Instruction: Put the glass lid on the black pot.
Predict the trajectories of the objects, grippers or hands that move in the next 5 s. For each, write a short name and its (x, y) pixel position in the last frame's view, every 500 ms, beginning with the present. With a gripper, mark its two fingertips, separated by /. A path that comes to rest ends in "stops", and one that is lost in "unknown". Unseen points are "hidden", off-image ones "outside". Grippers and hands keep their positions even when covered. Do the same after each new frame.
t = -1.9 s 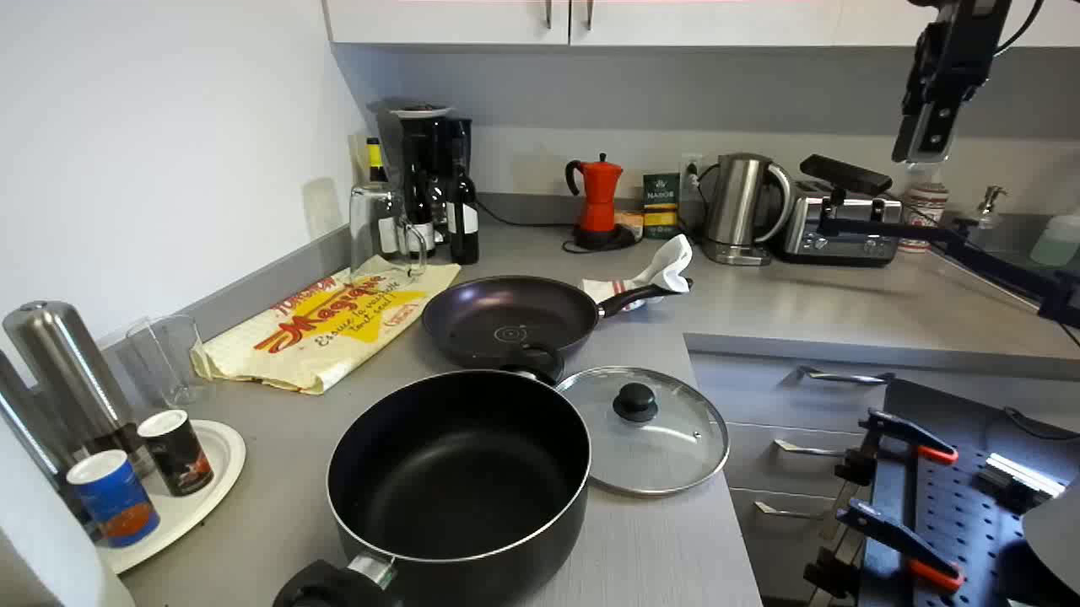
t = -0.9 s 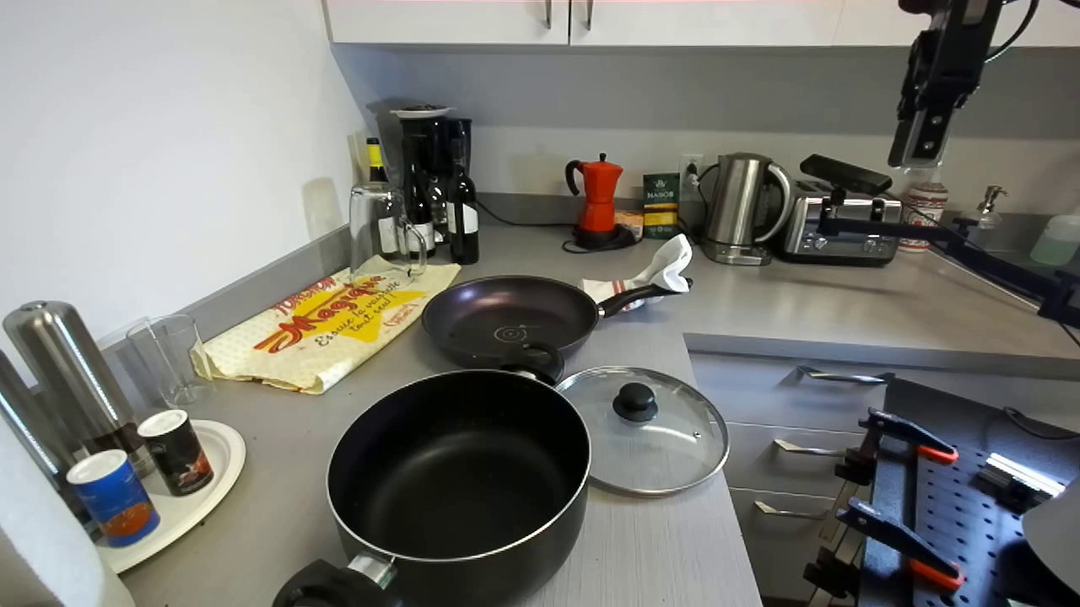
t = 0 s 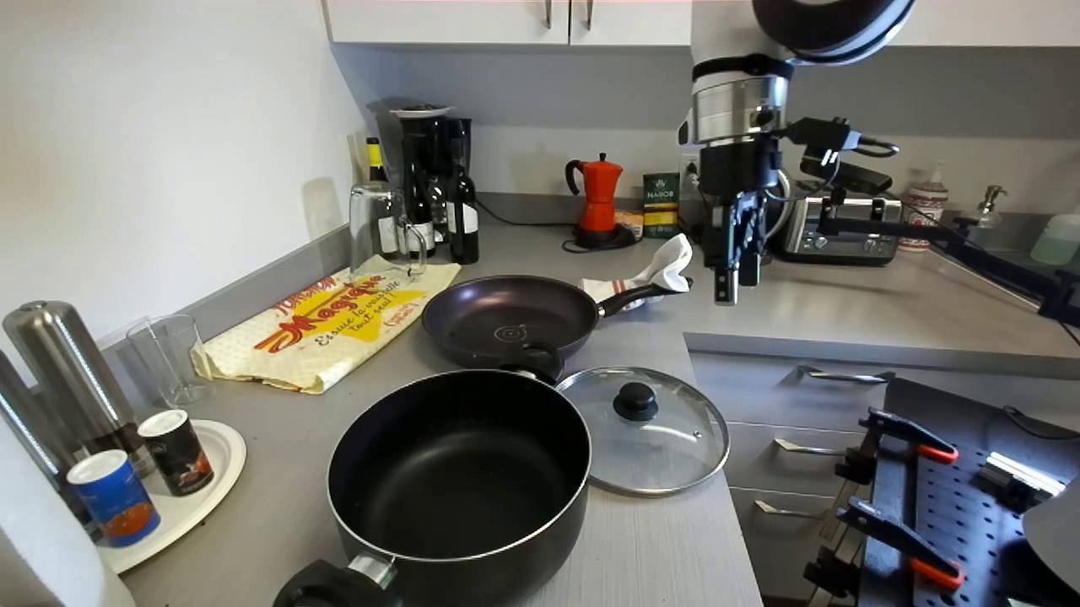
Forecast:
glass lid with black knob: (641, 430) (641, 430) (641, 430) (641, 430) (641, 430) (641, 430) (641, 430) (641, 430) (641, 430) (664, 408) (684, 379)
gripper: (746, 286)/(725, 306) (694, 324)/(666, 346) (670, 357)/(641, 383) (658, 375)/(629, 403) (649, 386)/(620, 414) (658, 391)/(629, 420) (655, 383)/(626, 411) (650, 394)/(632, 412) (648, 396)/(633, 411) (670, 382)/(654, 397) (695, 345)/(680, 359)

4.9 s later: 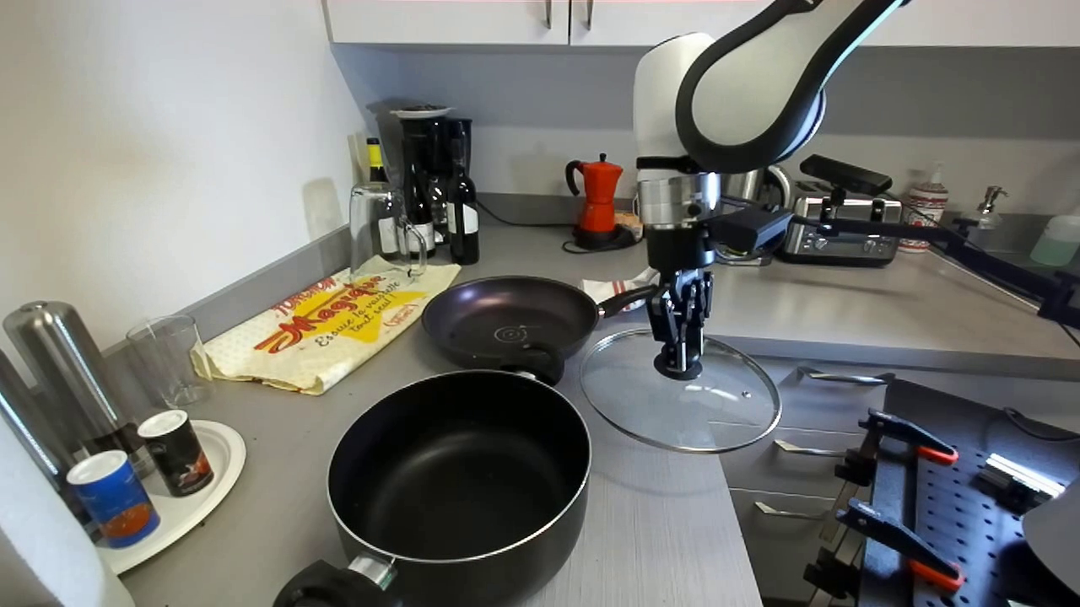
glass lid with black knob: (680, 390) (693, 353) (682, 343) (662, 340) (619, 359) (573, 382) (536, 402) (507, 418) (492, 434) (476, 447) (462, 449)
gripper: (691, 355)/(675, 369) (705, 318)/(690, 332) (702, 301)/(688, 316) (675, 298)/(660, 316) (634, 314)/(618, 334) (587, 334)/(571, 358) (549, 350)/(532, 376) (522, 361)/(504, 391) (506, 377)/(487, 410) (491, 383)/(471, 417) (478, 385)/(457, 419)

